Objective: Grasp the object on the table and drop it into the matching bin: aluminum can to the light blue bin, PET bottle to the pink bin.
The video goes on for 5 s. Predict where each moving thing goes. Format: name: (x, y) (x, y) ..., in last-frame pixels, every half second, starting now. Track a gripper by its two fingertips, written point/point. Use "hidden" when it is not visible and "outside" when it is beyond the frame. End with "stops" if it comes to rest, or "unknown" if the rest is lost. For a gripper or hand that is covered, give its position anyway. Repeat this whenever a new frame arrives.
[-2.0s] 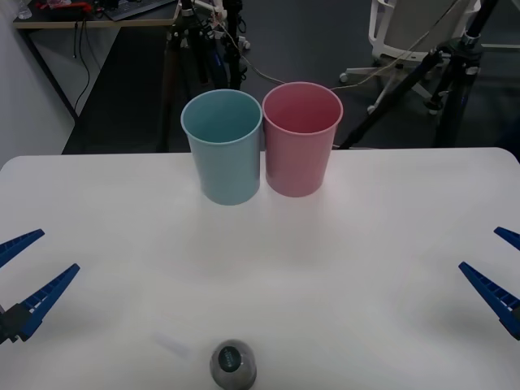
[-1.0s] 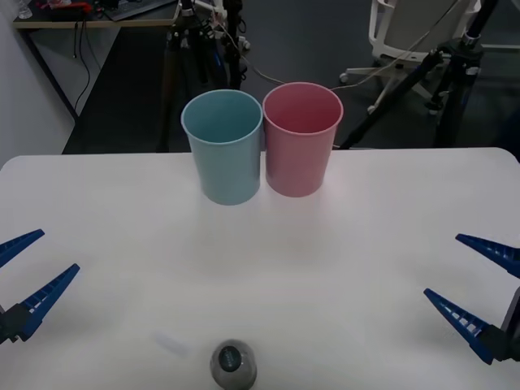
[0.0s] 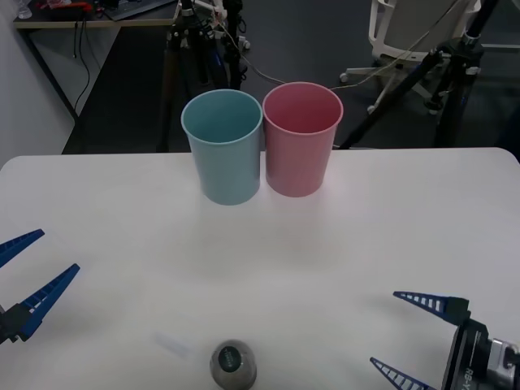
PET bottle with black cap: (233, 366) (233, 366) (233, 366) (233, 366) (233, 366) (233, 366) (233, 366) (233, 366) (236, 360) (258, 347) (292, 331)
robot's right gripper: (377, 356)/(399, 296) outside/(347, 325) (311, 384)/(331, 320) outside/(299, 342) outside/(279, 340) outside/(260, 340) outside/(248, 330) (210, 386)/(237, 324) (213, 374)/(231, 331) (221, 359)/(228, 343) (253, 343)/(260, 328)

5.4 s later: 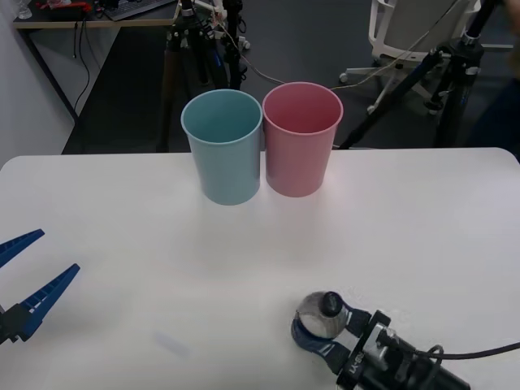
PET bottle with black cap: (319, 318) (389, 289) (447, 278) (458, 237) (443, 180) (422, 121) (402, 62) (371, 36) (337, 35) (322, 42) (321, 44)
robot's right gripper: (298, 316)/(307, 303) (370, 277)/(381, 268) (430, 268)/(442, 261) (442, 230)/(454, 223) (442, 182)/(455, 176) (429, 112)/(444, 107) (381, 55)/(395, 52) (354, 30)/(368, 27) (320, 29)/(333, 26) (305, 39)/(318, 35) (306, 41)/(319, 37)

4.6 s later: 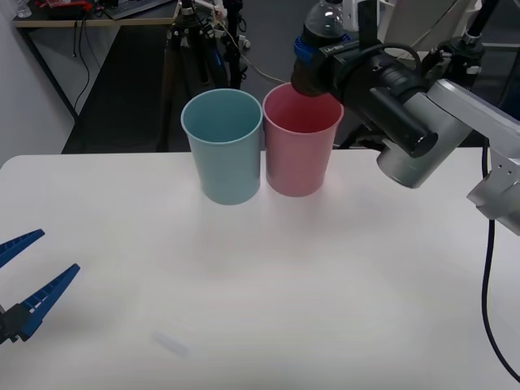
robot's right gripper: (305, 40)/(318, 37) (306, 41)/(319, 37) (298, 43)/(329, 34) (288, 44)/(338, 30) (288, 42)/(339, 28) (298, 41)/(349, 24) (322, 61)/(371, 35) (347, 97)/(392, 62) (371, 160)/(411, 114) (375, 213)/(414, 164) (373, 247)/(411, 197)

